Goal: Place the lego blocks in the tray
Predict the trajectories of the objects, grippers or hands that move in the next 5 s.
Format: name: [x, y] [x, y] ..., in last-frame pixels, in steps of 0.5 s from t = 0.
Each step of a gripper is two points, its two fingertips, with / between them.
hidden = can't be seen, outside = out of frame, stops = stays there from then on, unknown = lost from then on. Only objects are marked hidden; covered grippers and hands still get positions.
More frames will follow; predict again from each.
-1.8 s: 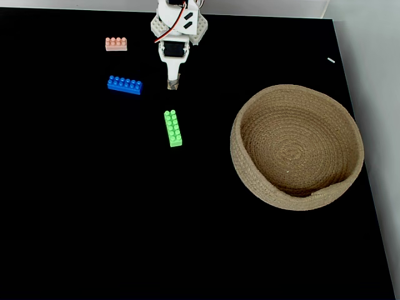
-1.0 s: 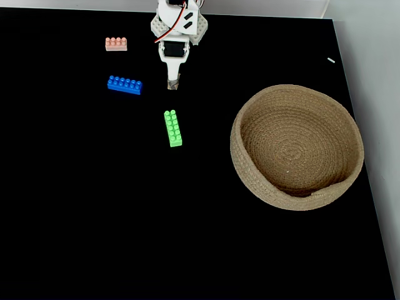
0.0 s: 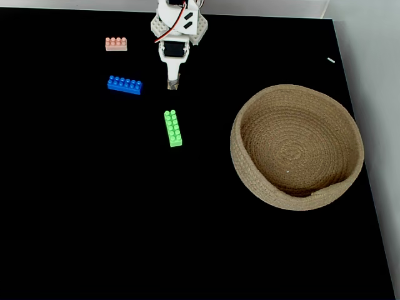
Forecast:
blue lego block: [125, 85] [125, 85] [125, 85] [125, 85] [125, 85] [125, 85] [154, 86] [183, 86] [212, 87] [279, 111] [294, 127]
white robot gripper: [172, 88]/[174, 84] [160, 85]/[166, 77] [146, 88]/[155, 77] [133, 90]/[143, 77] [119, 93]/[131, 76] [120, 95]/[132, 77] [150, 94]/[159, 78] [180, 93]/[186, 80] [211, 91]/[212, 81] [279, 118]/[277, 109] [295, 127]/[292, 114]

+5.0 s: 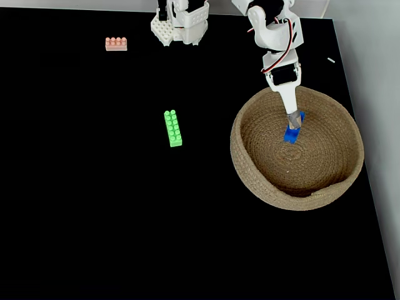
blue lego block: [294, 127] [300, 137] [301, 139] [301, 139] [301, 139] [301, 139] [301, 139] [301, 139] [301, 139] [302, 140] [309, 144]
green lego block: [173, 129] [173, 129] [173, 129] [173, 129] [173, 130] [173, 131] [173, 133] [197, 123] [222, 113] [248, 106] [281, 110]
white robot gripper: [295, 127]/[292, 114] [238, 129]/[244, 106] [156, 113]/[193, 97] [143, 113]/[186, 102] [143, 121]/[184, 109] [141, 129]/[181, 117] [139, 138]/[179, 124] [178, 130]/[205, 116] [217, 122]/[232, 108] [250, 116]/[255, 102] [259, 121]/[266, 103]

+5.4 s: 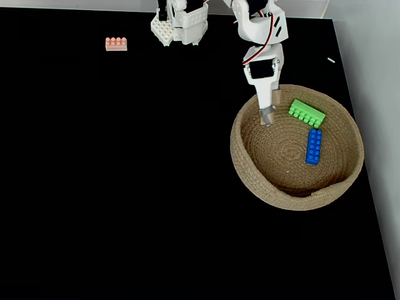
pink lego block: [116, 44] [116, 44] [116, 44] [116, 44] [116, 44] [116, 44] [116, 44] [117, 43] [130, 51] [173, 77] [237, 125]
white robot gripper: [267, 124]/[275, 104] [174, 119]/[178, 108] [124, 91]/[129, 69] [118, 73]/[125, 41] [122, 62]/[127, 33] [122, 58]/[125, 31] [118, 59]/[120, 35] [117, 55]/[120, 38] [132, 61]/[133, 49] [176, 87]/[174, 76] [243, 123]/[240, 111]

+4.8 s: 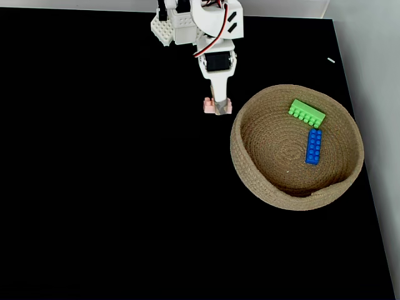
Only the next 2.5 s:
pink lego block: [217, 106] [267, 154] [274, 163] [281, 173] stops
white robot gripper: [221, 114]/[217, 103] [276, 136]/[275, 122] [234, 119]/[234, 109] [193, 102]/[193, 96] [182, 98]/[181, 94] [179, 98]/[177, 95]

